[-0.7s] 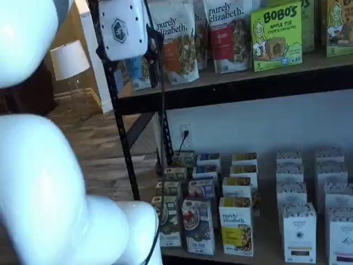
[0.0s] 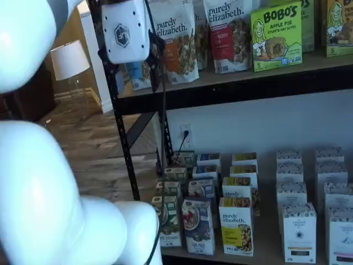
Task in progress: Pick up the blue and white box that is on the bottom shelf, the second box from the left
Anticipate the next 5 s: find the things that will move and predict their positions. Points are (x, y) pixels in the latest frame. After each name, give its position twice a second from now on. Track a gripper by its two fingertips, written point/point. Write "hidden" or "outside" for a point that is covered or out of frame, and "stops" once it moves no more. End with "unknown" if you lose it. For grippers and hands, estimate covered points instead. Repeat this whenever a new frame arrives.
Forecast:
gripper: (121, 88)/(153, 86) (127, 100)/(158, 98) (134, 120)/(163, 119) (142, 149)/(169, 147) (146, 164)/(172, 162) (151, 179)/(176, 178) (153, 190)/(177, 189) (155, 201)/(179, 201) (156, 215)/(179, 215) (155, 224)/(177, 224) (163, 217)/(184, 217)

